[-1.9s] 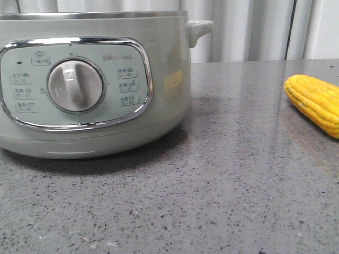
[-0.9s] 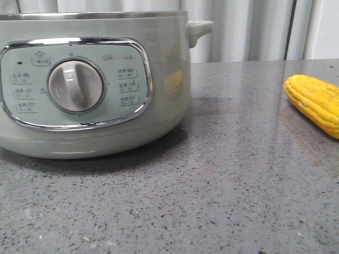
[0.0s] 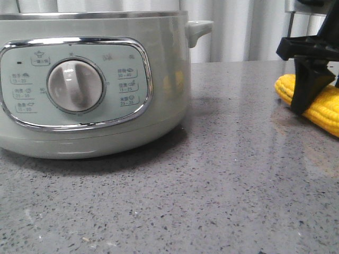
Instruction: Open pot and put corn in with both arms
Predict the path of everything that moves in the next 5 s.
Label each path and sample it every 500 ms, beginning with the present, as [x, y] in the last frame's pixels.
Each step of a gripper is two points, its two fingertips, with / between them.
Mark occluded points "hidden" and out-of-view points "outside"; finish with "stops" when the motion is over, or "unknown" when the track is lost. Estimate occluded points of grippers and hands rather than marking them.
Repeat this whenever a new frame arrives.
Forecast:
yellow corn cob: [314, 103] hidden hidden [91, 7] hidden hidden hidden hidden hidden hidden hidden
right gripper: [297, 113]/[334, 102] outside outside [60, 13]/[118, 12] [53, 0]/[113, 10] outside outside outside outside outside outside

